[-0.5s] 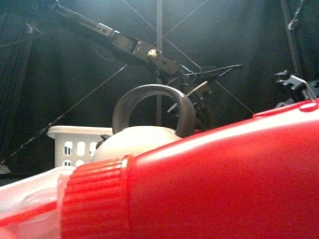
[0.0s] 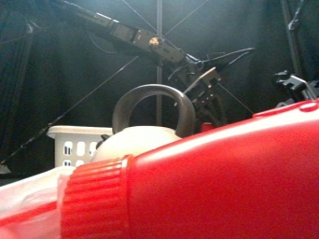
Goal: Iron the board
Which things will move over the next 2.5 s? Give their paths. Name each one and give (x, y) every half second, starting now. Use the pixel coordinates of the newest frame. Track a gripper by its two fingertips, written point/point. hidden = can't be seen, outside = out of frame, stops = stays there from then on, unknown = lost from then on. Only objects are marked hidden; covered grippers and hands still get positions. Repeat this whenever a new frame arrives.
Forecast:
red iron: (211, 143) (233, 144) hidden hidden hidden hidden
left gripper: (205, 140)/(224, 135) (229, 140)/(252, 133) (229, 143)/(252, 137) (222, 147)/(244, 141) (205, 151)/(223, 147) (194, 153)/(209, 150)

